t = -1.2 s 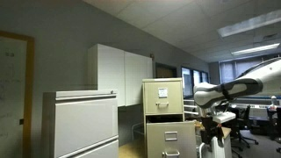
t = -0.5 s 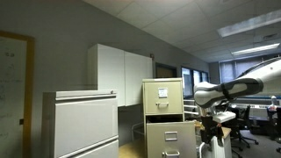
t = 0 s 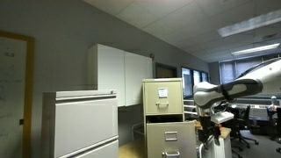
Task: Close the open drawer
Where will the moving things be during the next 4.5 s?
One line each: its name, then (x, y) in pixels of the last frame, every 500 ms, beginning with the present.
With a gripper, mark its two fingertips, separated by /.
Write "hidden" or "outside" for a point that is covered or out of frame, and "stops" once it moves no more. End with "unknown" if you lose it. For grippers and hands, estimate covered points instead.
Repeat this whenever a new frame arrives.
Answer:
beige filing cabinet drawer: (171, 142) (171, 142) (171, 142) (171, 142) (170, 141) (168, 138) (167, 135) (166, 133) stops
gripper: (218, 144)/(208, 149) (197, 143)/(187, 150) (175, 148)/(171, 155) (166, 146)/(166, 146) (160, 131)/(160, 131) (156, 126)/(156, 126) (155, 124)/(155, 124) (155, 122)/(155, 122) (158, 119)/(158, 119) (160, 118)/(159, 118)

